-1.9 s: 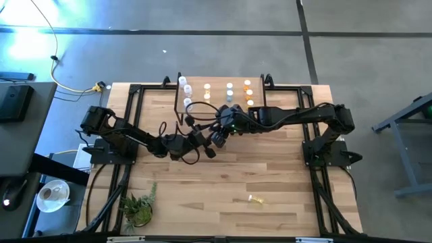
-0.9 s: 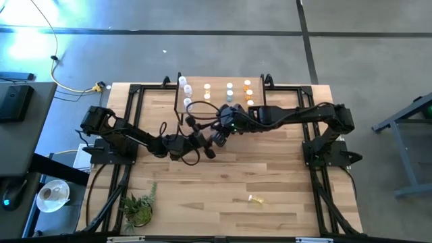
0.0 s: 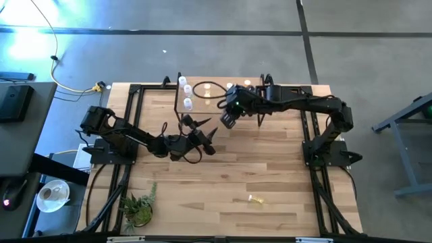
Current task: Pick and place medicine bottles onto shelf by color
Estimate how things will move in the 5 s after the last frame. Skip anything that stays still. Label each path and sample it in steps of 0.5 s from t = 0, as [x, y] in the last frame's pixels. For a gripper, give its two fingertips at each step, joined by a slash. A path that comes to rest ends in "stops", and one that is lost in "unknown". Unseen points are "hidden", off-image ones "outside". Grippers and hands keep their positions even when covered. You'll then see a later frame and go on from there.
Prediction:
robot's left gripper: [211, 118]/[217, 126] [219, 137]/[220, 147] [204, 123]/[205, 133] [198, 135]/[197, 145] [198, 141]/[196, 150] stops
robot's right gripper: [226, 110]/[229, 106] [229, 95]/[232, 92] [228, 89]/[231, 85] [227, 102]/[230, 98] [228, 107]/[231, 103] [228, 107]/[230, 103] [228, 107]/[230, 103] [228, 108]/[231, 103] [228, 107]/[231, 100] [230, 108]/[233, 101] [235, 126]/[237, 119]

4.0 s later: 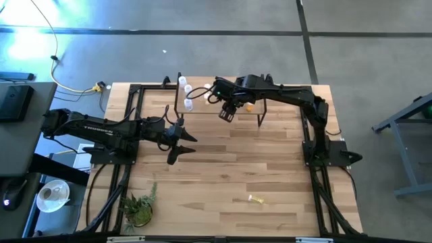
robot's right gripper: [228, 107]/[231, 100] [230, 108]/[233, 101] [235, 126]/[237, 119] [245, 147]/[247, 140] [259, 164]/[261, 157] [254, 186]/[256, 178] [255, 195]/[258, 187] [256, 199]/[259, 189] [257, 205]/[260, 194] stops

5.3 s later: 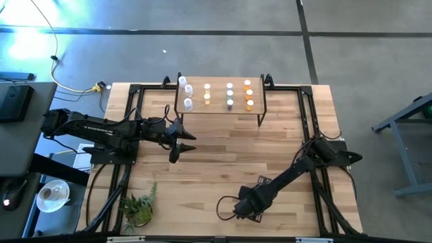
yellow medicine bottle with white cap: hidden hidden [225, 194] [210, 181] [201, 172] [198, 168] [197, 166] [198, 163] [200, 157] hidden hidden
robot's left gripper: [196, 139]/[196, 148] [196, 139]/[196, 148] [195, 142]/[194, 152] [197, 152]/[193, 162] [198, 160]/[193, 170] [203, 159]/[198, 170] [202, 162]/[198, 169] [202, 162]/[199, 167] [205, 155]/[204, 160] [202, 154]/[201, 159] [200, 158]/[200, 163]
robot's right gripper: [258, 202]/[260, 196] [255, 203]/[256, 200] [227, 198]/[229, 194] [210, 182]/[211, 179] [202, 173]/[203, 169] [197, 169]/[199, 165] [197, 168]/[199, 164] [197, 169]/[201, 161] [212, 167]/[217, 158] [212, 162]/[216, 153] [200, 164]/[202, 154]

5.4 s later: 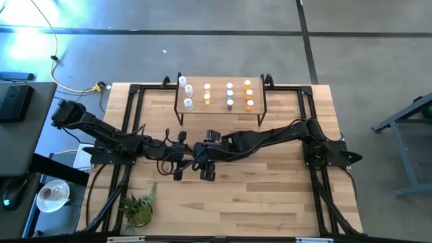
robot's left gripper: [202, 156]/[202, 161] [202, 156]/[202, 161] [202, 156]/[202, 161] [199, 147]/[199, 158] [192, 146]/[192, 156] [191, 148]/[190, 159] stops
robot's right gripper: [198, 162]/[200, 152] [198, 160]/[199, 155] [198, 160]/[199, 154] [200, 156]/[201, 150] [199, 129]/[201, 124] [203, 99]/[206, 95] [204, 110]/[206, 105] [216, 123]/[218, 118] [228, 128]/[231, 124] [236, 135]/[239, 131] [224, 139]/[227, 135]

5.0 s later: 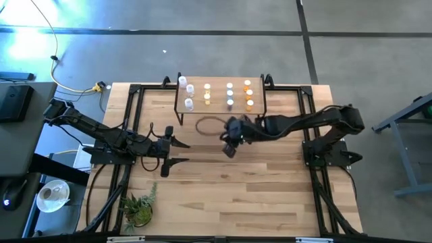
yellow medicine bottle with white cap: hidden [209, 123] hidden hidden hidden hidden hidden hidden hidden hidden [207, 105]
robot's left gripper: [190, 148]/[190, 159] [190, 148]/[190, 159] [190, 148]/[189, 159] [190, 148]/[189, 159] [190, 148]/[189, 159] [190, 148]/[189, 159] [190, 148]/[189, 159] [190, 148]/[189, 159] [190, 148]/[189, 159] [187, 155]/[185, 166] [181, 163]/[178, 173]
robot's right gripper: [224, 139]/[227, 135] [205, 120]/[208, 116] [204, 110]/[206, 106] [204, 107]/[206, 103] [205, 106]/[207, 102] [205, 106]/[207, 102] [204, 106]/[207, 102] [204, 107]/[208, 101] [204, 105]/[208, 99] [212, 116]/[216, 108] [228, 138]/[230, 130]

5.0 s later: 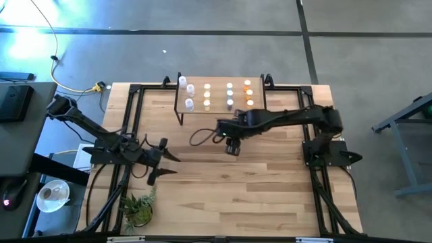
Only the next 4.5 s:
robot's left gripper: [181, 163]/[178, 173] [177, 132]/[179, 142] [160, 90]/[169, 96] [166, 77]/[174, 84] [172, 75]/[174, 77] [174, 80]/[174, 80] [176, 80]/[176, 80] [178, 81]/[178, 81] [182, 81]/[182, 81] [184, 79]/[184, 79]
robot's right gripper: [228, 138]/[230, 130] [235, 140]/[239, 132] [238, 131]/[241, 123] [238, 132]/[241, 124] [239, 130]/[243, 122] stops

